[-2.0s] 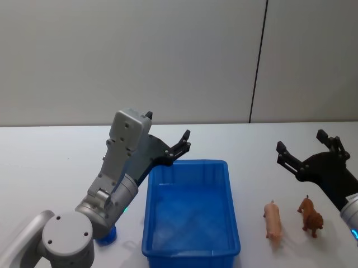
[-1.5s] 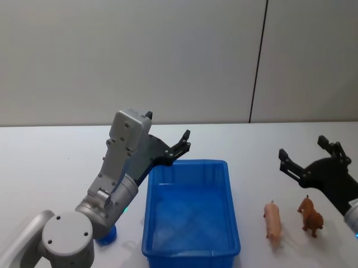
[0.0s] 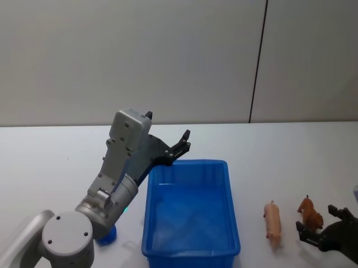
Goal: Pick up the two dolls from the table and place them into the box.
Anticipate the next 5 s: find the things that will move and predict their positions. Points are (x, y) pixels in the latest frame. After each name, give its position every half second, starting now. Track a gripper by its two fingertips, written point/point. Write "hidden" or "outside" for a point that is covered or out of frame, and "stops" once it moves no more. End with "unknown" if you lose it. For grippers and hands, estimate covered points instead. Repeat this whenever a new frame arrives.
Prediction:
brown toy lion: (310, 217) (310, 217) (307, 201) (298, 180) (263, 163) (220, 177) (194, 202) (168, 228) stops
robot's right gripper: (298, 227)/(328, 211) (298, 228)/(322, 216) (304, 218)/(317, 211) (294, 188)/(307, 180) (258, 170)/(270, 161) (213, 190)/(224, 178) (198, 209)/(218, 186) (220, 212)/(246, 186) (251, 226)/(278, 202) (266, 235)/(292, 212) (264, 238)/(289, 218)

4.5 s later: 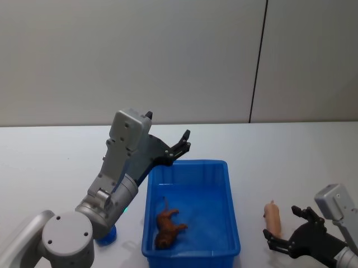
pink toy pig: (273, 223) (273, 223) (273, 221) (271, 213) (266, 189) (233, 173) (192, 222) (197, 224) stops
robot's left gripper: (150, 113)/(186, 131) (150, 113)/(186, 131) (150, 113)/(186, 131) (150, 113)/(186, 131) (150, 113)/(186, 131) (150, 113)/(186, 131) (150, 113)/(186, 131) (150, 113)/(186, 131) (150, 113)/(186, 131) (134, 122)/(170, 139) (95, 160)/(133, 174)
robot's right gripper: (266, 235)/(292, 212) (264, 238)/(289, 218) (267, 235)/(281, 224) (273, 227)/(282, 219) (265, 201)/(274, 193) (232, 187)/(241, 177) (201, 197)/(217, 174) (216, 193)/(240, 165) (243, 196)/(268, 170) (253, 198)/(279, 174) (256, 199)/(282, 174)

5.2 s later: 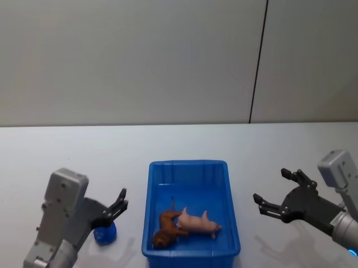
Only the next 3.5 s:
small blue toy: (105, 232) (105, 232) (105, 232) (105, 232) (103, 231) (103, 222) (117, 193) (159, 168)
robot's left gripper: (83, 178)/(121, 191) (73, 209)/(109, 222) (77, 221)/(111, 234) (84, 221)/(114, 234) (91, 223)/(112, 233) (94, 218)/(110, 225) (108, 182)/(121, 189) (153, 158)/(165, 166)

